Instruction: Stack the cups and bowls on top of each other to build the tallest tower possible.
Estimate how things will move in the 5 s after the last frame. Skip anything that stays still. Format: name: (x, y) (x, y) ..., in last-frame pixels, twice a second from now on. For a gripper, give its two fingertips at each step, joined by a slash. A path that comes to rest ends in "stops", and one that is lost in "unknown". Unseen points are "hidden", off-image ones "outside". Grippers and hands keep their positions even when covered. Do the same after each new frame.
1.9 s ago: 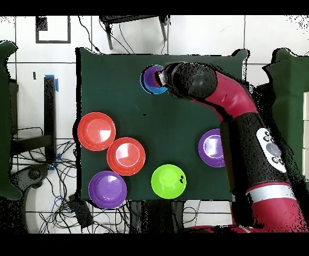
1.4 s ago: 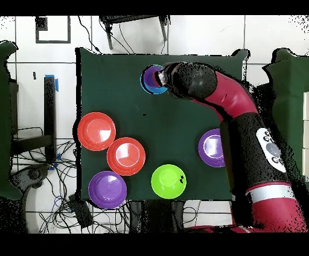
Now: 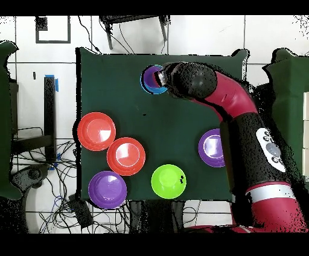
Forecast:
purple cup: (154, 77) (154, 78) (155, 81) (156, 83) (156, 83) (158, 115) (159, 145) (155, 157) (153, 158) stops
small blue bowl: (155, 79) (155, 80) (155, 82) (156, 83) (156, 83) (157, 107) (172, 118) (177, 117) (176, 114) stops
red cup: hidden hidden hidden hidden hidden (156, 91) (157, 108) (157, 114) stops
small green bowl: hidden (154, 78) (154, 78) (155, 78) (155, 78) (155, 89) (155, 101) (155, 106) stops
green cup: hidden hidden hidden hidden hidden (155, 84) (156, 88) stops
gripper: (162, 71)/(162, 71) (162, 71)/(162, 71) (157, 73)/(167, 69) (158, 73)/(168, 69) (160, 72)/(169, 68) (161, 69)/(171, 65) (161, 67)/(171, 63) (160, 67)/(170, 62) (161, 63)/(172, 59) stops

